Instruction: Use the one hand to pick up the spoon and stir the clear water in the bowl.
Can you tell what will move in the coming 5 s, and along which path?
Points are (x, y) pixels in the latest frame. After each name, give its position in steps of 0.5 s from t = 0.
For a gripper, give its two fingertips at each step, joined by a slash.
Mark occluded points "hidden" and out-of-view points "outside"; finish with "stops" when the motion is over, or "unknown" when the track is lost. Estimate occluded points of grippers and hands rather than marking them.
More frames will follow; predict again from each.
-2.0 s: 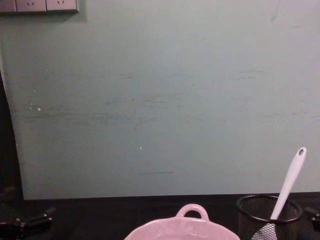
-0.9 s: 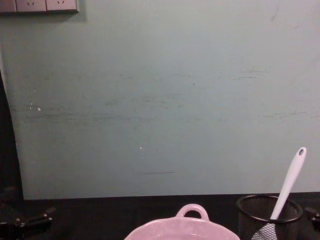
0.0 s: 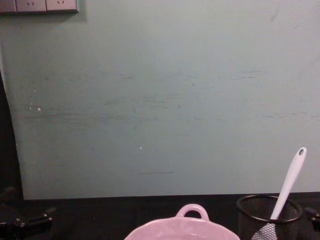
white spatula spoon: (278, 208) (278, 208) (278, 208) (278, 208) (278, 208) (278, 208) (278, 208) (279, 206) (280, 204) (281, 195) (280, 162)
robot's right gripper: (311, 213)/outside (311, 213)/outside (311, 213)/outside outside (311, 176)/outside (291, 166)/outside (282, 154)/(310, 169) (284, 156)/(301, 166) (293, 158)/(297, 161) (290, 146)/(294, 148) (276, 110)/(280, 111)

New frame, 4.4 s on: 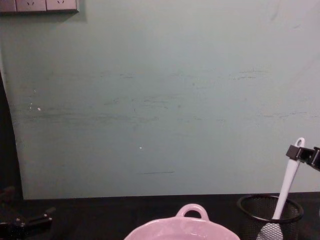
white spatula spoon: (281, 202) (280, 168) (279, 135) (279, 114) (278, 114) (277, 114) (242, 129) (198, 148) (162, 165) (159, 176) (157, 187)
robot's right gripper: (292, 151)/(296, 153) (278, 119)/(283, 120) (274, 73)/(278, 73) (275, 49)/(279, 49) (275, 51)/(279, 52) (274, 52)/(279, 53) (232, 51)/(237, 51) (177, 72)/(182, 72) (145, 106)/(150, 106) (135, 129)/(140, 128) (140, 135)/(145, 134)

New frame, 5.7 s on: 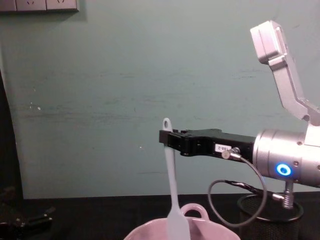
white spatula spoon: (174, 193) (193, 196) (194, 206) (182, 204) (169, 202) (161, 202) (171, 209) (180, 216) (150, 212) (157, 205) (183, 201)
robot's right gripper: (164, 135)/(168, 134) (181, 138)/(185, 137) (182, 144)/(186, 142) (145, 146)/(150, 145) (129, 146)/(134, 144) (156, 142)/(160, 141) (183, 144)/(187, 143) (169, 153)/(174, 151) (135, 148)/(140, 147) (145, 146)/(149, 145) (173, 145)/(178, 144)

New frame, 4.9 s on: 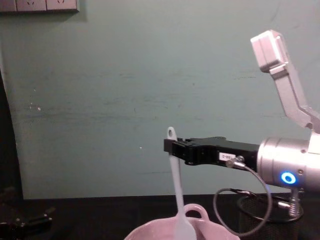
white spatula spoon: (181, 200) (194, 205) (181, 205) (169, 204) (156, 204) (184, 202) (191, 204) (161, 222) (171, 217) (180, 212) (185, 210)
robot's right gripper: (168, 144)/(172, 143) (180, 147)/(184, 145) (153, 154)/(158, 152) (127, 151)/(132, 149) (143, 147)/(147, 146) (170, 147)/(175, 146) (175, 145)/(180, 144) (140, 160)/(145, 158) (126, 148)/(131, 147) (144, 153)/(149, 151) (169, 153)/(173, 151)

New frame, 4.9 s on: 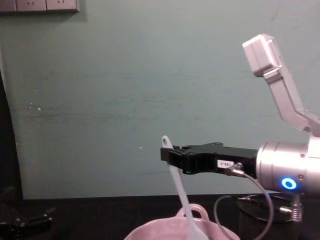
white spatula spoon: (188, 209) (173, 217) (148, 218) (150, 210) (173, 200) (162, 203) (151, 206) (140, 209) (170, 205) (184, 207) (164, 213)
robot's right gripper: (165, 153)/(169, 151) (162, 156)/(167, 154) (121, 161)/(126, 159) (127, 152)/(132, 151) (158, 145)/(162, 144) (171, 149)/(175, 148) (134, 153)/(139, 151) (123, 151)/(128, 150) (156, 146)/(161, 145) (172, 149)/(176, 147) (144, 156)/(149, 154)

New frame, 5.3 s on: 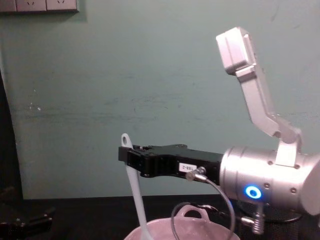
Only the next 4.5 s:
white spatula spoon: (142, 212) (153, 198) (178, 200) (175, 190) (198, 146) (246, 107) (272, 144) (267, 176) (266, 193) (268, 199)
robot's right gripper: (123, 152)/(128, 151) (138, 141)/(142, 140) (170, 142)/(175, 141) (153, 139)/(158, 138) (191, 59)/(195, 60) (257, 48)/(261, 50) (281, 90)/(286, 92) (271, 124)/(275, 126) (269, 139)/(273, 141) (271, 147)/(275, 148)

